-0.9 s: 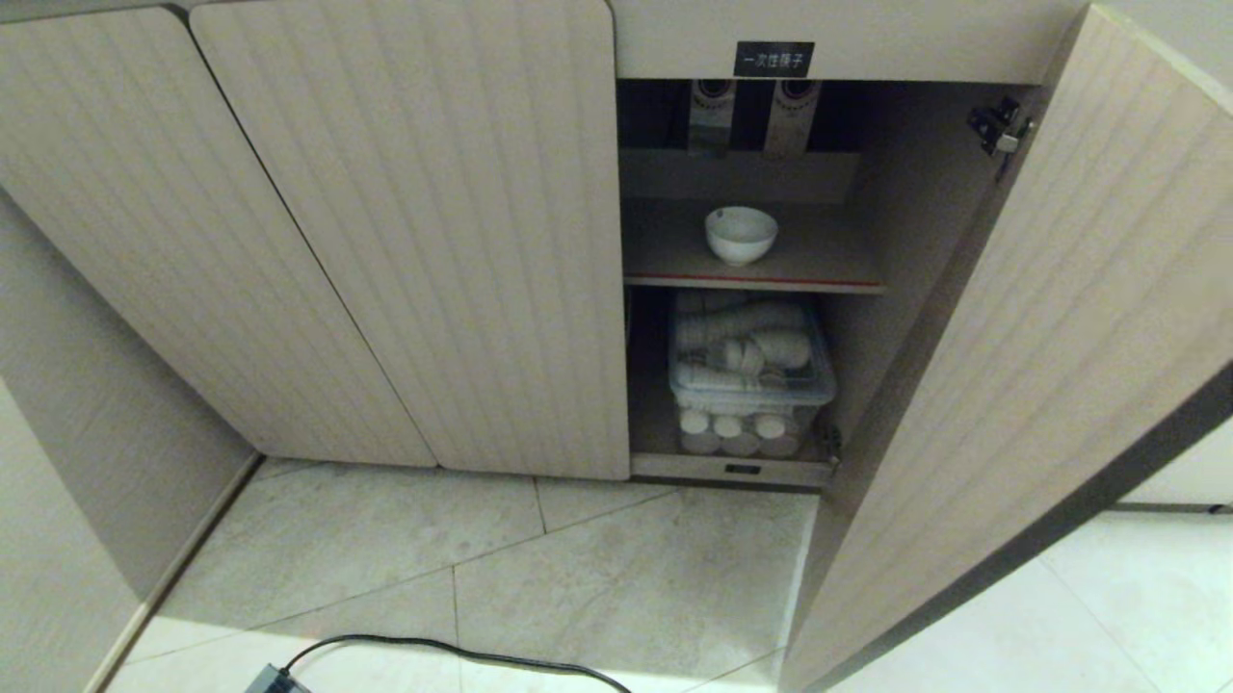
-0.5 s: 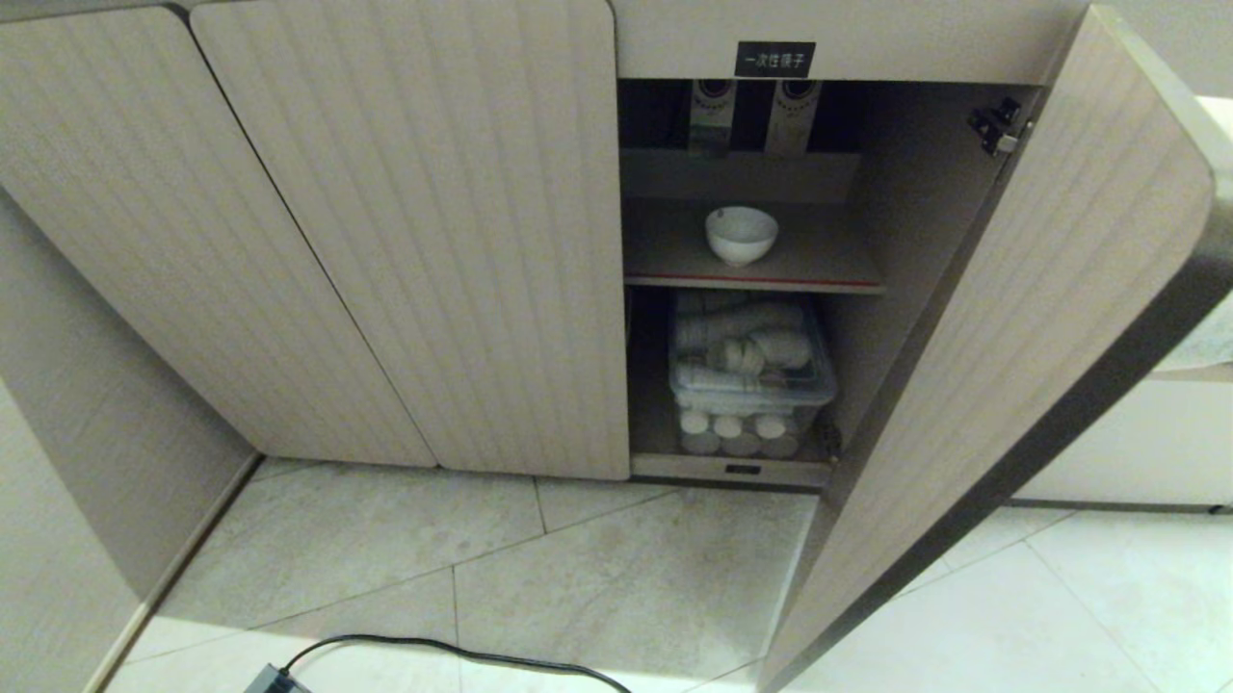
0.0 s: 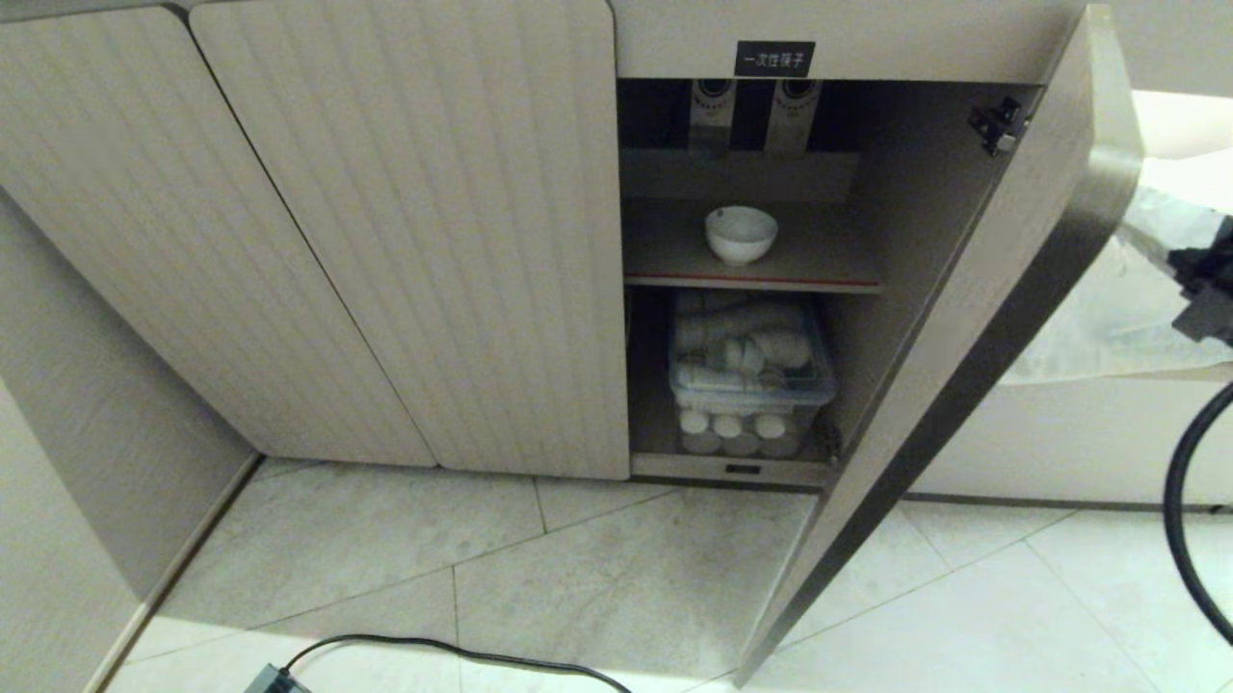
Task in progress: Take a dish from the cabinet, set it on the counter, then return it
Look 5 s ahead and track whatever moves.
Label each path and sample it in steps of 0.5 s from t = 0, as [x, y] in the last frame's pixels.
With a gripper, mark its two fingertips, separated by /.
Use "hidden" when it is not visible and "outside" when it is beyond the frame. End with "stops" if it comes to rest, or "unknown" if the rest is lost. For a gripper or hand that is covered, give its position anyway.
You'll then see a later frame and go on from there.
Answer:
beige cabinet door: [979, 325] [919, 307] [860, 267] [830, 246] [826, 235] [823, 229] [821, 223] stops
robot's right gripper: [1064, 190]/[1065, 192] [999, 213]/[1000, 216] [913, 197]/[915, 198] [876, 172]/[877, 173] [964, 196]/[965, 197] [1115, 250]/[1118, 251] [1227, 353]/[1231, 354] outside outside outside outside

